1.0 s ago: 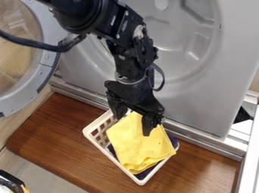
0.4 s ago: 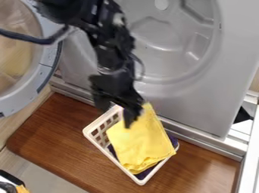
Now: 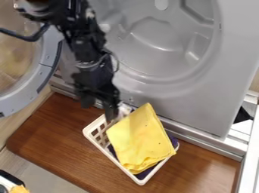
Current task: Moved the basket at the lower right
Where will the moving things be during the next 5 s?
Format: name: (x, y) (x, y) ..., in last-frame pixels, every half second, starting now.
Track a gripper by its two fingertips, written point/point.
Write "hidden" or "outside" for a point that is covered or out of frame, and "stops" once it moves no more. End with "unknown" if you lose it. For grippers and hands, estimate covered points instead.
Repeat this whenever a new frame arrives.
white plastic basket: (132, 143) (133, 142) (134, 141) (136, 140) (138, 138) (141, 134) (160, 134) (181, 139) (192, 159) (189, 162) (188, 163)
yellow cloth: (141, 139) (143, 138) (144, 136) (146, 135) (148, 133) (150, 128) (170, 127) (191, 131) (201, 150) (199, 154) (197, 155)
purple cloth: (142, 146) (143, 145) (145, 144) (146, 142) (147, 140) (148, 134) (167, 132) (187, 136) (197, 155) (196, 159) (194, 160)
black robot gripper: (85, 107)/(110, 121) (88, 113)/(107, 125) (90, 119)/(105, 129) (92, 125)/(102, 133) (94, 124)/(102, 131) (96, 118)/(104, 124) (112, 120)/(120, 126) (130, 127)/(139, 133) (141, 146)/(150, 151) (137, 147)/(148, 152) (129, 141)/(148, 148)

